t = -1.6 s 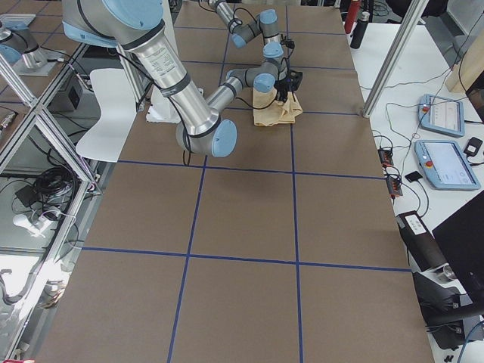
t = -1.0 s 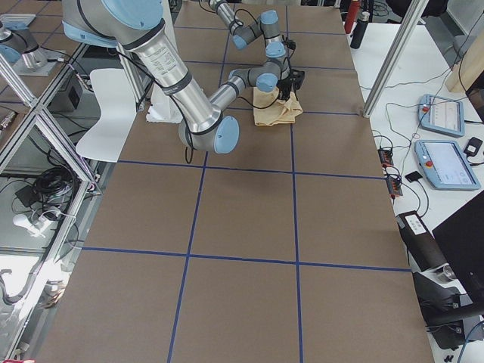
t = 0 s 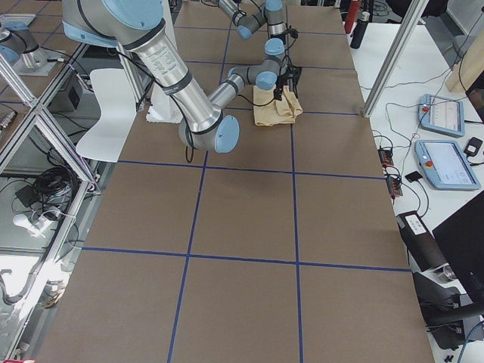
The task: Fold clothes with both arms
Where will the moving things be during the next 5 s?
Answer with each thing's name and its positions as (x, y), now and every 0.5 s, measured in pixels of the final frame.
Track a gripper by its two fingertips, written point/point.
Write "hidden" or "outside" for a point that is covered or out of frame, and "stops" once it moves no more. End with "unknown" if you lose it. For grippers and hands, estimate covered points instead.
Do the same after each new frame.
robot's left gripper: (280, 66)/(284, 70) (280, 62)/(283, 67) (280, 62)/(283, 66) (280, 62)/(283, 66) (283, 58)/(287, 62) (287, 51)/(290, 55) (287, 50)/(290, 54) (287, 50)/(290, 54) (288, 48)/(291, 53) (291, 36)/(291, 41) (298, 16)/(295, 23)
robot's right gripper: (285, 86)/(280, 100) (269, 93)/(268, 105) (274, 94)/(274, 105) (289, 94)/(290, 105) (305, 89)/(306, 101) (293, 82)/(295, 94) (287, 91)/(289, 102) (295, 90)/(298, 100) (300, 85)/(303, 96) (301, 88)/(304, 99) (302, 111)/(306, 124)

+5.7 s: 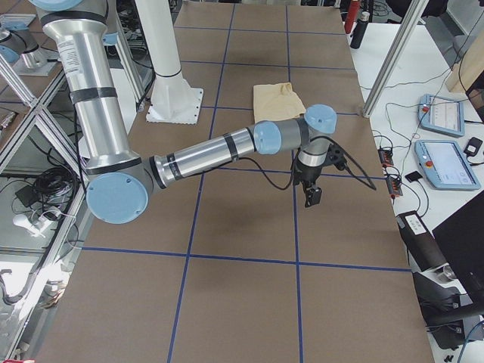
robot's right gripper: (296, 185)/(307, 205) (291, 219)/(303, 244) (287, 243)/(301, 268) (285, 246)/(299, 271) (279, 237)/(287, 263) (276, 232)/(279, 260) (276, 230)/(278, 257) stops

